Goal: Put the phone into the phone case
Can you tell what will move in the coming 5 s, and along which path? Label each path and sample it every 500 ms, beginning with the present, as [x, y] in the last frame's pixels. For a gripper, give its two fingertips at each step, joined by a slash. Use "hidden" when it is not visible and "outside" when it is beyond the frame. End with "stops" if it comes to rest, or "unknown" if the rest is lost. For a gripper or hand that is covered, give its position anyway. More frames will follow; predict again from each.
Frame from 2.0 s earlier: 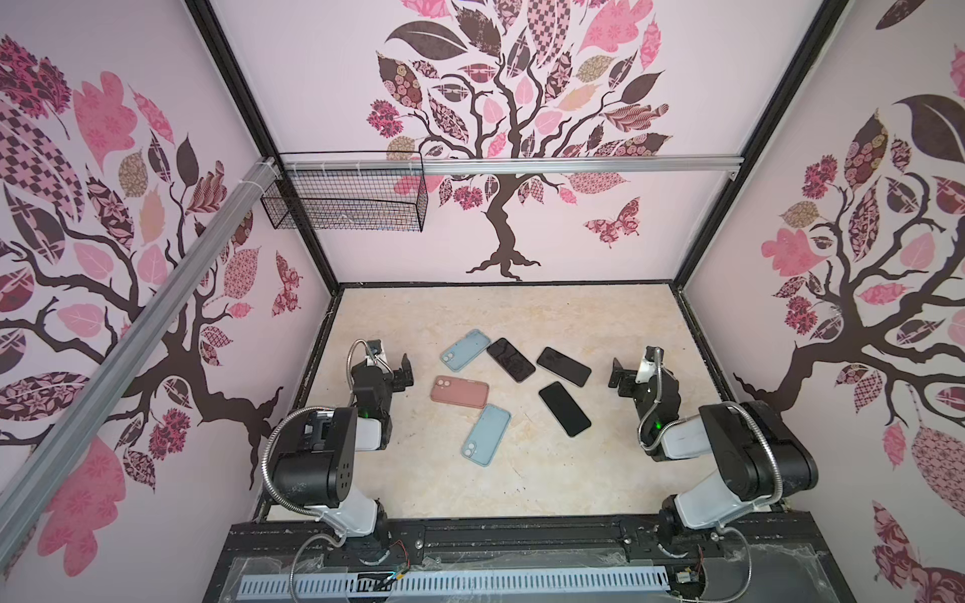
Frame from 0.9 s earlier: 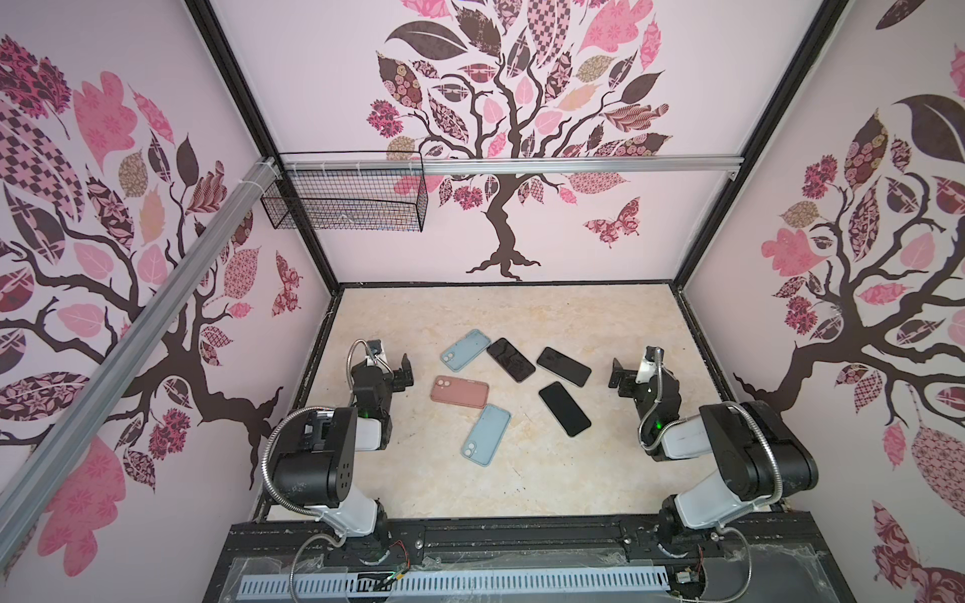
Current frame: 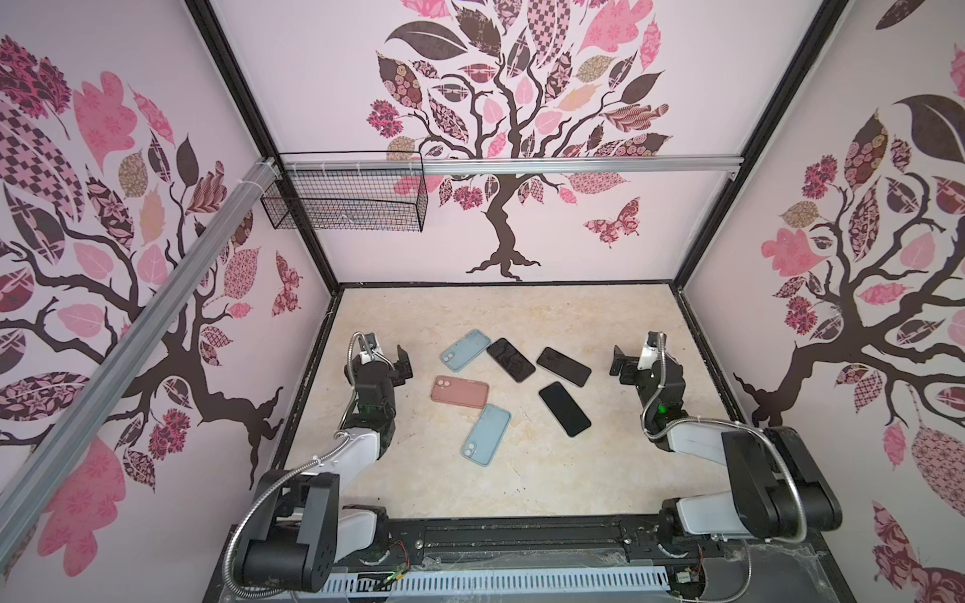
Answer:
light blue phone case: [485, 434] [485, 434] [485, 434] [485, 434] [485, 434] [487, 434] [496, 436] [511, 440] stops
robot's left gripper: [359, 355]/[397, 346] [390, 355]/[429, 349] [425, 390]/[456, 391] [448, 423]/[469, 426] [462, 439]/[477, 444] [470, 433]/[478, 436] [485, 436]/[487, 436] [498, 430]/[498, 431] [501, 431]/[501, 432] [503, 422]/[508, 435] [470, 384]/[497, 401]
robot's right gripper: [615, 347]/[653, 350] [607, 340]/[644, 343] [599, 349]/[635, 353] [593, 361]/[627, 364] [587, 367]/[621, 370] [585, 369]/[618, 371] [585, 370]/[619, 371] [586, 370]/[621, 371] [584, 373]/[618, 373] [580, 379]/[615, 377] [563, 395]/[596, 387]

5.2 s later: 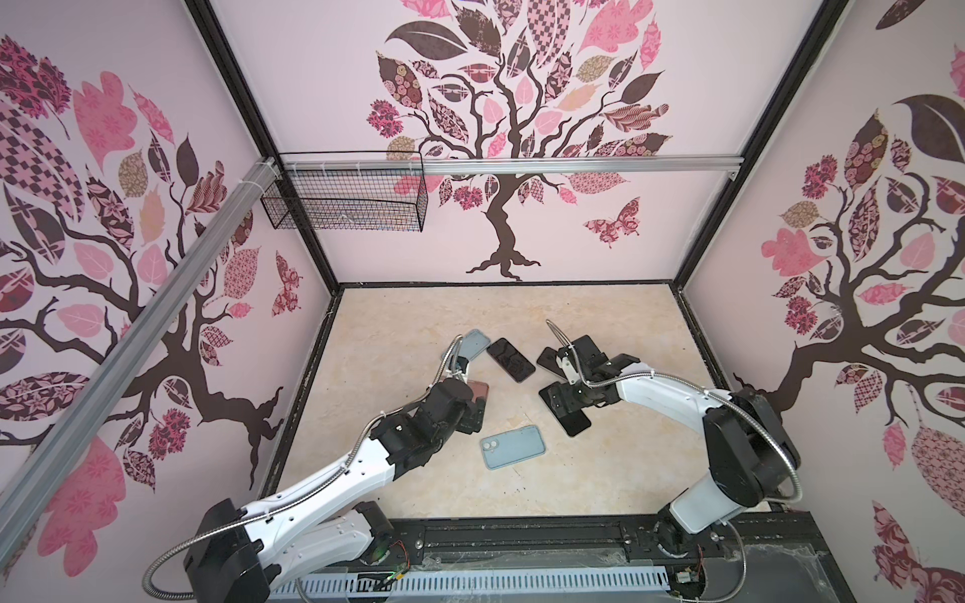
black phone: [564, 409] [564, 409] [564, 409] [563, 410] [561, 412] [553, 405] [544, 398] [541, 399] [538, 399] [525, 389] [513, 378]
robot's left gripper: [451, 390]/[483, 399] [421, 406]/[457, 406] [413, 412]/[450, 411] [416, 416]/[452, 415] [434, 421]/[468, 421] [473, 410]/[503, 413] [504, 395]/[524, 395] [518, 396]/[532, 394] [527, 395]/[528, 394] [512, 377]/[514, 377] [492, 375]/[494, 375]
robot's right gripper: [554, 405]/[587, 395] [552, 417]/[583, 405] [552, 418]/[578, 406] [551, 416]/[575, 406] [552, 421]/[575, 411] [545, 412]/[567, 402] [536, 413]/[556, 399] [532, 417]/[550, 401] [531, 419]/[549, 401] [536, 410]/[564, 390] [545, 392]/[563, 390]

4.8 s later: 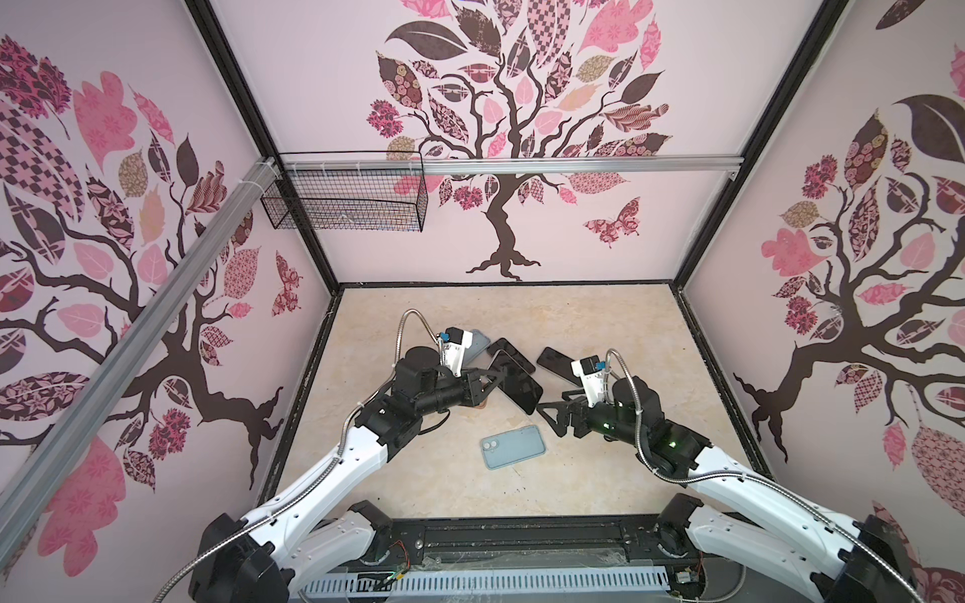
black phone: [517, 383] [513, 374] [513, 367] [513, 362] [516, 362] [514, 365] [541, 386] [543, 419] [535, 428] [532, 437] [531, 441]
robot's left gripper: [499, 376]/[501, 376] [487, 374]/[488, 375] [490, 368]/[491, 368] [494, 365]/[495, 365] [493, 363]/[494, 363] [480, 377]/[489, 378] [466, 414]/[490, 411] [467, 445]/[491, 443] [475, 447]/[493, 445] [477, 451]/[493, 450] [489, 446]/[502, 445]
robot's right gripper: [538, 406]/[563, 395] [542, 389]/[549, 390] [542, 384]/[541, 384] [543, 378]/[540, 377] [541, 373]/[540, 373] [540, 373]/[540, 374] [556, 391]/[558, 391] [557, 419]/[560, 419] [550, 427]/[552, 428] [548, 435]/[551, 436] [548, 440]/[550, 441]

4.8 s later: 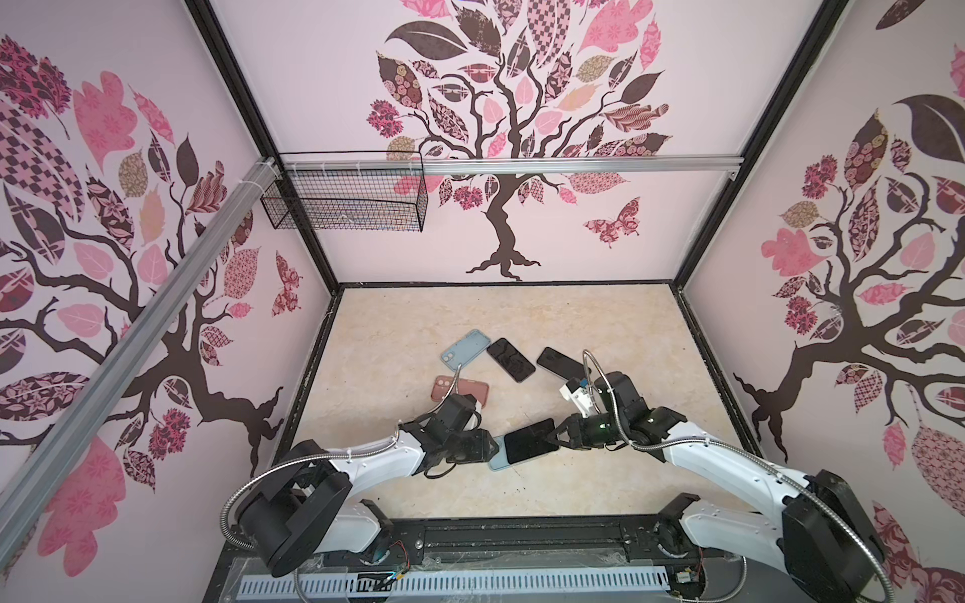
robot's right gripper: [549, 439]/[551, 439] [546, 443]/[548, 444] [541, 444]/[543, 444] [540, 445]/[542, 446] [546, 454]/[554, 457] [552, 460]/[561, 462] [552, 460]/[555, 460] stops

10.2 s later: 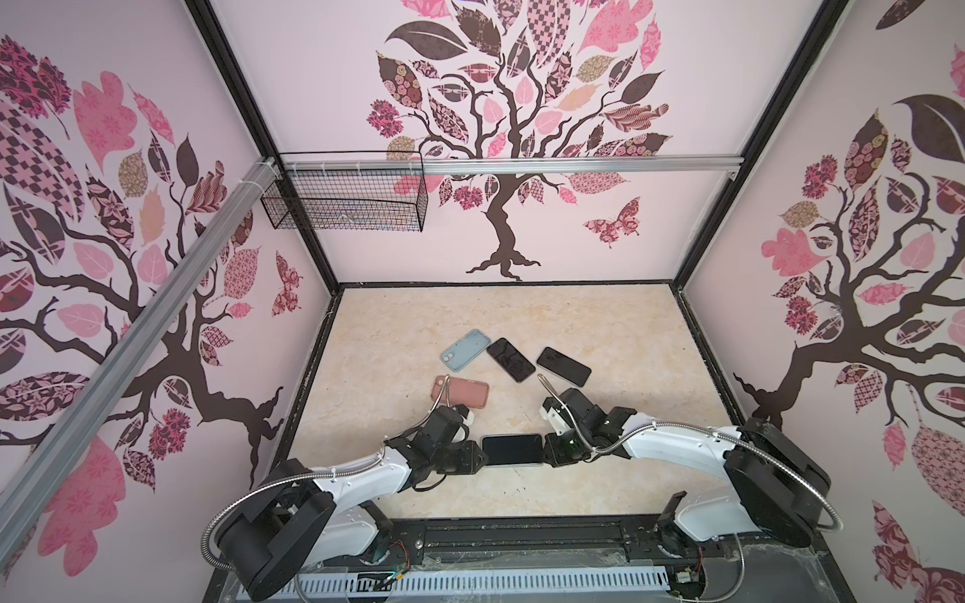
robot's left gripper: [482, 461]/[488, 461] [482, 460]/[488, 460] [482, 457]/[487, 457] [477, 456]/[485, 456] [468, 453]/[482, 451] [479, 446]/[489, 445] [483, 444]/[490, 444] stops
robot's right gripper: [541, 460]/[545, 459] [541, 461]/[544, 460] [542, 461]/[545, 461] [541, 456]/[548, 455] [541, 437]/[548, 436] [538, 435]/[544, 434] [539, 439]/[543, 438] stops

